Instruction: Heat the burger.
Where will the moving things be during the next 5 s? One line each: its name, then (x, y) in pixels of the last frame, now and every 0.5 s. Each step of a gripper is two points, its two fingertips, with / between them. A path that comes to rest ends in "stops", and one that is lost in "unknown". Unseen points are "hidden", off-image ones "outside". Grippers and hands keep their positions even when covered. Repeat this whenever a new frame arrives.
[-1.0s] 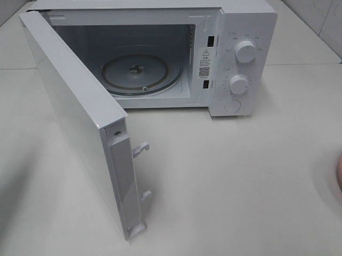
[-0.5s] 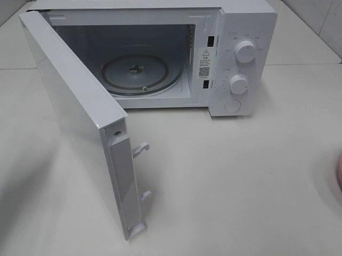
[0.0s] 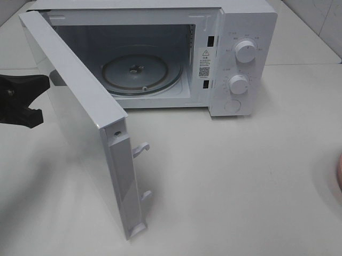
white microwave door: (85, 118) (110, 95) (129, 74) (128, 67) stops
black robot gripper: (49, 82)/(42, 117) (75, 77)/(70, 109) (103, 72)/(101, 100) (134, 63)/(136, 88) (161, 58)/(166, 81) (184, 57)/(192, 79) (194, 59)/(205, 78) (188, 76)/(190, 100) (182, 94)/(176, 122) outside outside

